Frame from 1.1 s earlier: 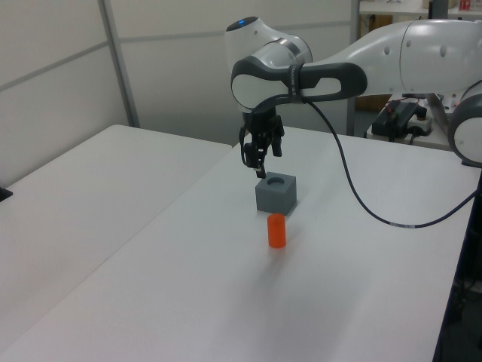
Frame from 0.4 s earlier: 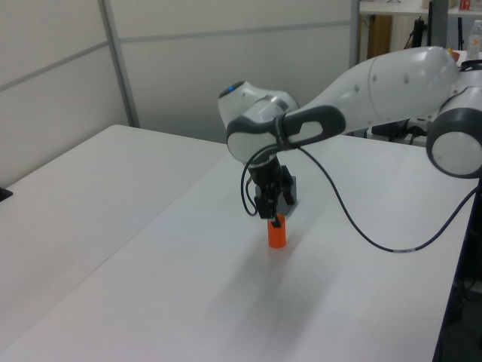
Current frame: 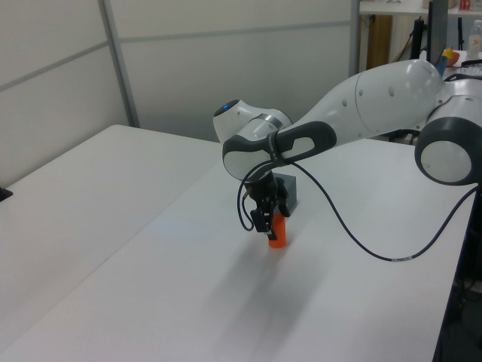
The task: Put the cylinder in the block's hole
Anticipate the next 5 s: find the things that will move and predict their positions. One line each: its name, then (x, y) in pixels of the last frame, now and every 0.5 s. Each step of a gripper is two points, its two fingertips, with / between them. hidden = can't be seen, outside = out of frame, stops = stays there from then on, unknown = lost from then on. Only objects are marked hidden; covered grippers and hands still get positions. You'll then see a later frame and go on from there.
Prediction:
orange cylinder: (276, 231) (273, 229) (275, 183) (282, 152) (279, 166) (278, 172) (279, 176) stops
gripper: (286, 217)/(274, 239) (280, 219)/(273, 231) (282, 175)/(273, 184) (292, 147)/(281, 153) (289, 159)/(278, 166) (287, 165)/(277, 172) (288, 168)/(276, 176) (289, 142)/(269, 156) (286, 134)/(266, 147) (269, 152)/(252, 169) (269, 154)/(253, 171)

